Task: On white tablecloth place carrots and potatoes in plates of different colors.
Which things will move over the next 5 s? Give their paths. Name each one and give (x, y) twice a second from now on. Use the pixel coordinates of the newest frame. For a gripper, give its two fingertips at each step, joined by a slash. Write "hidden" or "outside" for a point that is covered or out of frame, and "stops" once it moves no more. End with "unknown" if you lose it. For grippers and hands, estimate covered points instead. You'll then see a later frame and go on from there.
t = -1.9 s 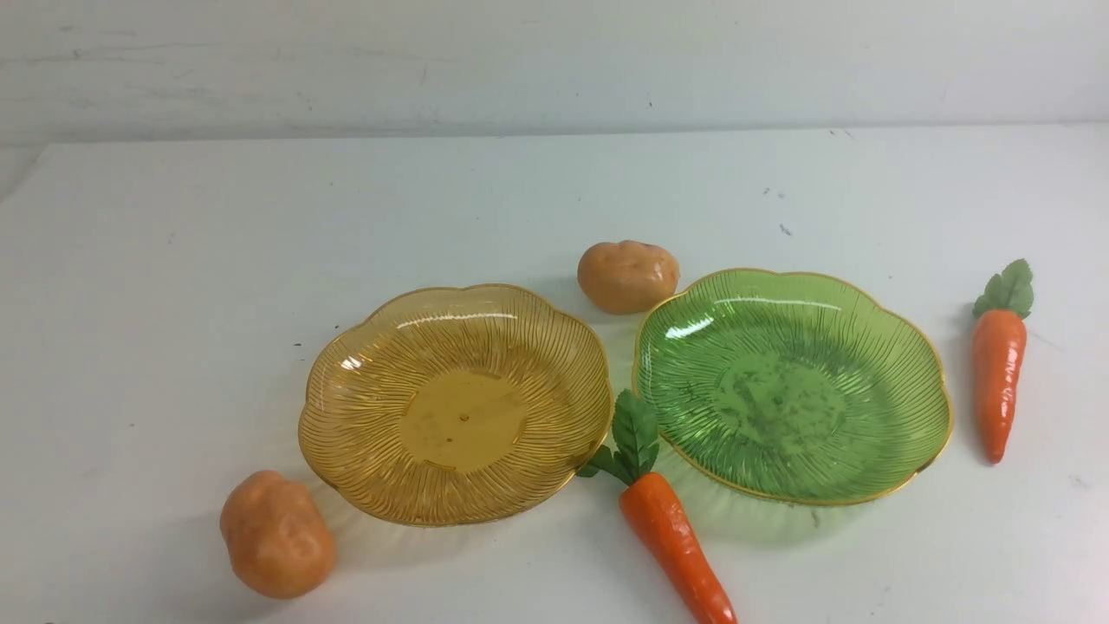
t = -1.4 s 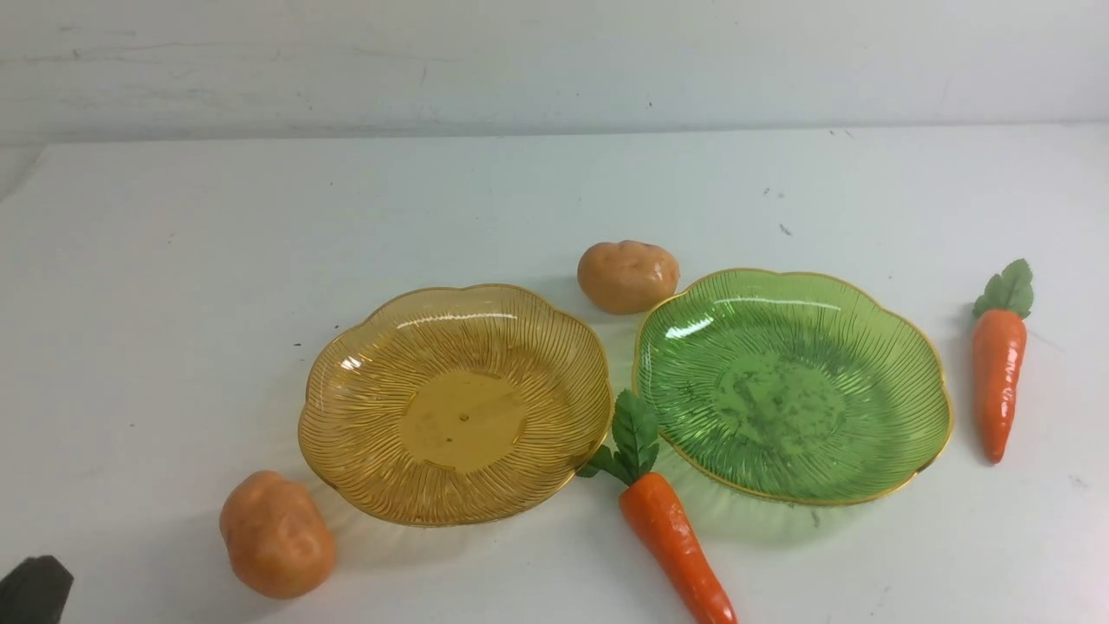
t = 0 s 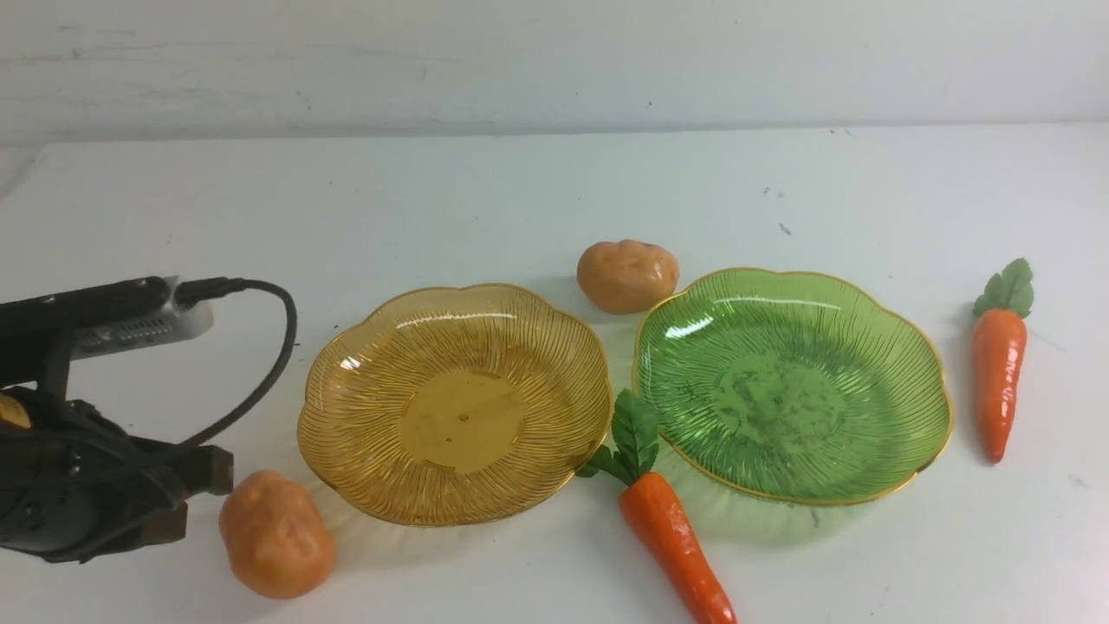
larger brown potato: (277, 534) (277, 534) (277, 534) (258, 539) (253, 442) (359, 416) (448, 415) stops
carrot with spreading leaves: (662, 513) (662, 513) (662, 513) (662, 513) (662, 513) (662, 513) (662, 513) (662, 513) (721, 429) (795, 324) (788, 351)
robot's left gripper: (186, 527)/(186, 527) (260, 499)/(263, 499) (229, 524)/(315, 502) (221, 556)/(315, 538) (180, 470)/(250, 466) (409, 364)/(466, 376) (410, 386)/(491, 404) (397, 350)/(404, 352) (352, 311)/(352, 311) (393, 322)/(393, 322) (474, 306)/(474, 306)
robot's right gripper: outside outside (1067, 498)/(1067, 498) (1065, 497)/(1065, 497) (1061, 496)/(1061, 496) (942, 463)/(942, 463) (776, 574)/(780, 570) (685, 601)/(736, 561) outside (811, 395)/(846, 386) (846, 329)/(912, 319)

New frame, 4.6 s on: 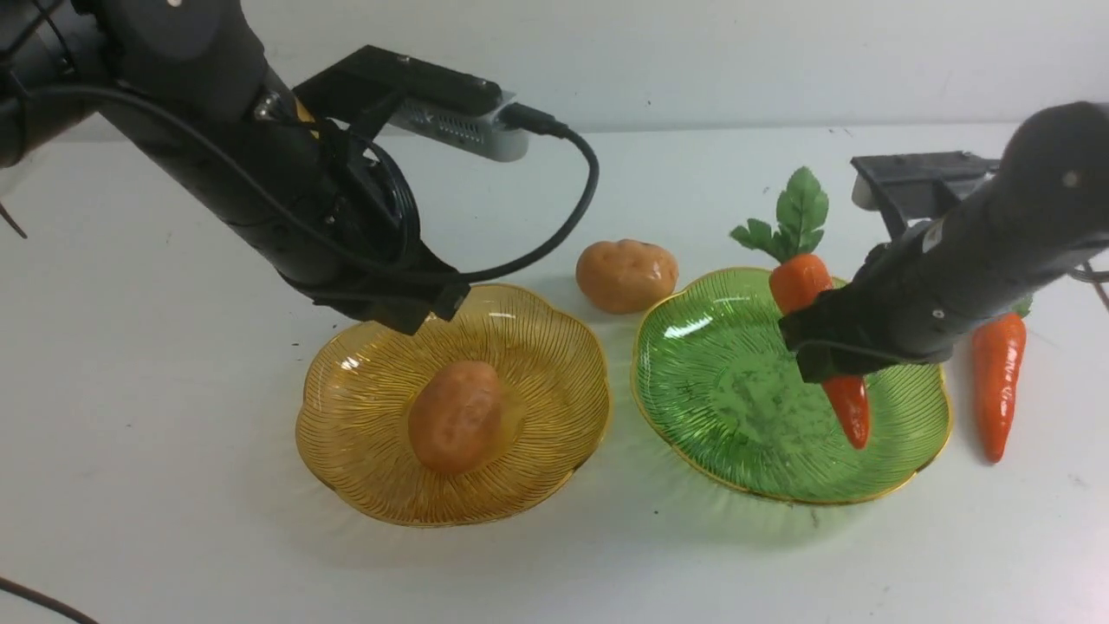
smaller brown potato: (627, 277) (627, 277) (627, 277) (627, 277) (627, 277) (627, 277) (628, 277) (629, 277) (627, 266) (585, 216) (379, 153)
carrot with spreading leaves: (809, 303) (783, 363) (778, 374) stops
carrot with compact leaves: (1000, 357) (1000, 357) (1000, 357) (931, 352) (844, 347) (827, 363) stops
robot's left gripper: (418, 323)/(418, 323) (474, 307)/(474, 307) (472, 316)/(472, 316) (476, 305)/(476, 305) (532, 279)/(532, 279) (607, 208)/(607, 208) (619, 230)/(630, 250) (608, 226)/(632, 289) (608, 261)/(627, 311) (565, 141)/(599, 169) (302, 302)/(356, 312)
robot's right gripper: (810, 372)/(846, 365) (942, 305)/(988, 304) (990, 367)/(1052, 375) (992, 315)/(1029, 319) (833, 366)/(866, 363) (843, 387)/(914, 379) (837, 356)/(909, 349) (830, 356)/(901, 350) (822, 354)/(893, 350) (812, 351)/(883, 348) (947, 170)/(1007, 163)

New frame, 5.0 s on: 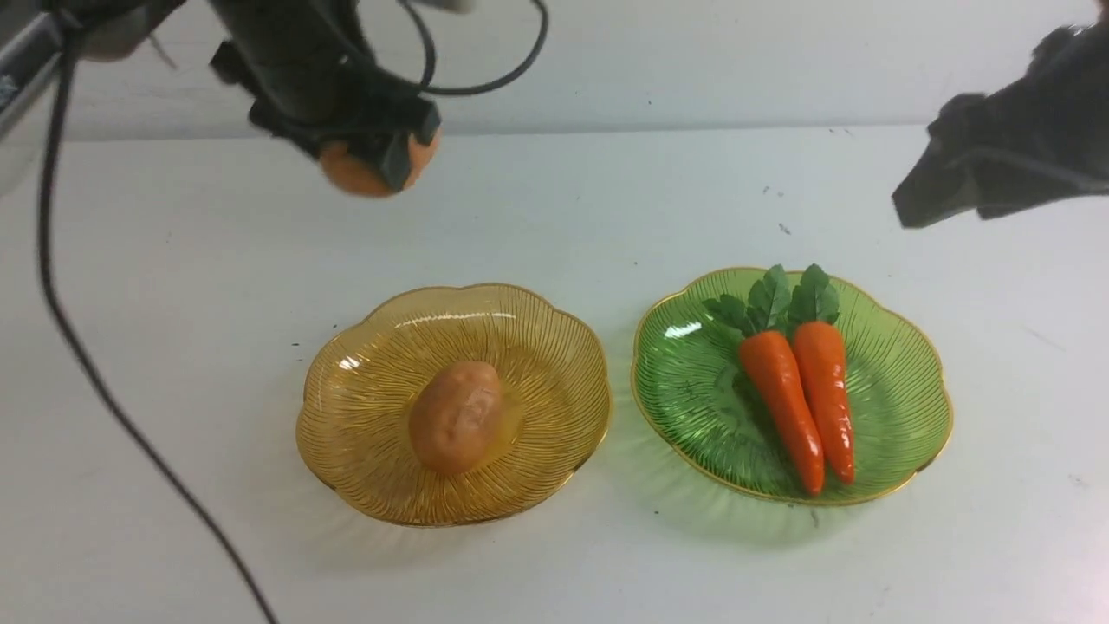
smaller brown potato: (379, 153) (342, 341) (361, 404) (380, 403) stops
robot's left gripper: (302, 302)/(356, 312) (343, 403)/(410, 408) (347, 311)/(358, 312) (78, 474)/(78, 474) outside outside (28, 609)/(28, 609) outside stops
robot's right gripper: (947, 170)/(1007, 163) outside outside outside outside outside outside outside outside outside outside

